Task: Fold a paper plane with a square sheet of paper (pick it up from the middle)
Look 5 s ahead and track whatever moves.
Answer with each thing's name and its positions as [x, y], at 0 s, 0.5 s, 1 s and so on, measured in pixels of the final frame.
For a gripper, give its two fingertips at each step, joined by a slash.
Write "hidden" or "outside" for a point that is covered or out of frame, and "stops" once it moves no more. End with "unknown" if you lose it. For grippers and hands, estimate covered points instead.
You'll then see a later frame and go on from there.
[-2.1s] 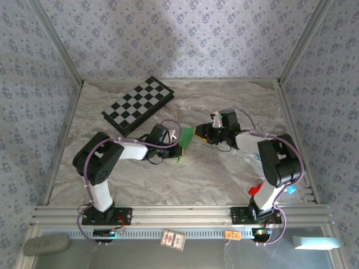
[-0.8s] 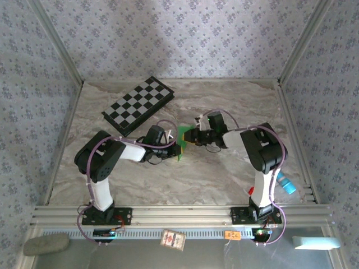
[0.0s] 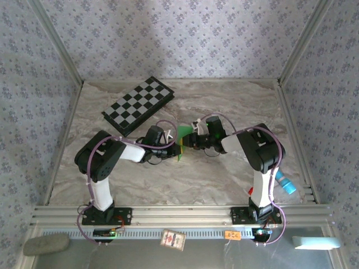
robot's left gripper: [182, 152]/[182, 152] [182, 152]/[183, 151] [182, 152]/[182, 152] [181, 151]/[181, 151] [181, 151]/[182, 151] [181, 151]/[182, 151] [180, 152]/[180, 152] [177, 154]/[178, 154] [174, 151]/[176, 150] [180, 148]/[182, 147] [181, 152]/[182, 151]

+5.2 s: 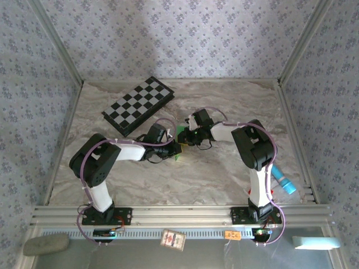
robot's left gripper: [181, 152]/[182, 151] [181, 153]/[182, 153] [180, 155]/[180, 155] [177, 159]/[177, 159] [174, 155]/[175, 154] [181, 151]/[181, 151] [179, 152]/[179, 152] [179, 152]/[179, 152] [179, 152]/[179, 152] [181, 147]/[181, 147] [179, 145]/[179, 145]

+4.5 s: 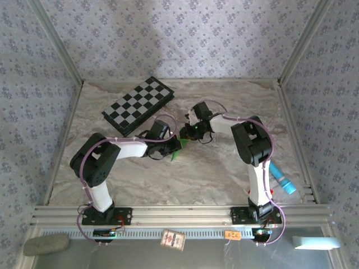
green folded paper: [182, 140] [182, 140] [182, 140] [182, 139] [183, 139] [182, 139] [182, 140] [182, 140] [174, 133] [173, 134] [173, 138]
robot's left gripper: [180, 147]/[181, 147] [179, 145]/[179, 145] [178, 145]/[178, 145] [178, 146]/[178, 146] [179, 144]/[180, 143] [147, 135]/[159, 129] [127, 147]/[144, 137] [126, 147]/[143, 138] [125, 149]/[140, 138] [133, 148]/[145, 137] [151, 149]/[160, 141]
robot's right gripper: [180, 138]/[183, 139] [180, 137]/[183, 138] [182, 137]/[184, 137] [190, 134]/[192, 134] [202, 121]/[204, 122] [190, 134]/[199, 137] [180, 137]/[191, 139] [185, 141]/[190, 143] [183, 135]/[183, 135] [172, 136]/[172, 136] [178, 143]/[178, 143]

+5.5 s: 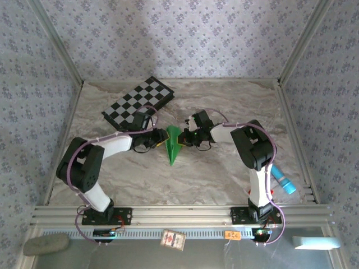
green folded paper: [173, 142] [173, 141] [173, 140] [173, 141] [173, 141] [175, 141] [176, 142] [176, 142] [176, 143] [177, 140] [180, 129]
robot's left gripper: [163, 141]/[167, 138] [165, 141]/[165, 141] [162, 141]/[162, 141] [160, 144]/[161, 143] [158, 144]/[160, 143] [161, 140]/[166, 137] [167, 147]/[172, 144] [173, 147]/[177, 145] [174, 150]/[179, 148] [175, 149]/[175, 149] [178, 130]/[178, 130]
robot's right gripper: [178, 142]/[178, 142] [177, 142]/[179, 142] [181, 140]/[181, 140] [183, 141]/[183, 141] [183, 141]/[183, 141] [183, 141]/[183, 141] [182, 141]/[182, 142] [182, 141]/[182, 142] [182, 141]/[182, 141] [181, 138]/[186, 141] [207, 121]/[218, 125]

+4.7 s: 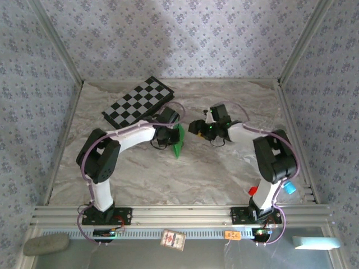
green folded paper: [178, 138] [182, 123] [182, 119] stops
robot's left gripper: [175, 142]/[175, 142] [180, 128]/[180, 128] [179, 125]/[182, 125] [178, 127]/[182, 127] [177, 127]/[184, 127] [178, 126]/[185, 126] [177, 117]/[186, 117] [144, 105]/[162, 102] [89, 139]/[109, 130] [91, 144]/[111, 139] [104, 135]/[124, 135]
robot's right gripper: [189, 130]/[197, 134] [212, 122]/[224, 126] [212, 126]/[223, 130] [212, 126]/[223, 130] [211, 126]/[222, 131] [211, 127]/[222, 131] [211, 127]/[222, 131] [221, 110]/[240, 113] [247, 123]/[268, 128] [241, 127]/[261, 129] [237, 128]/[257, 128]

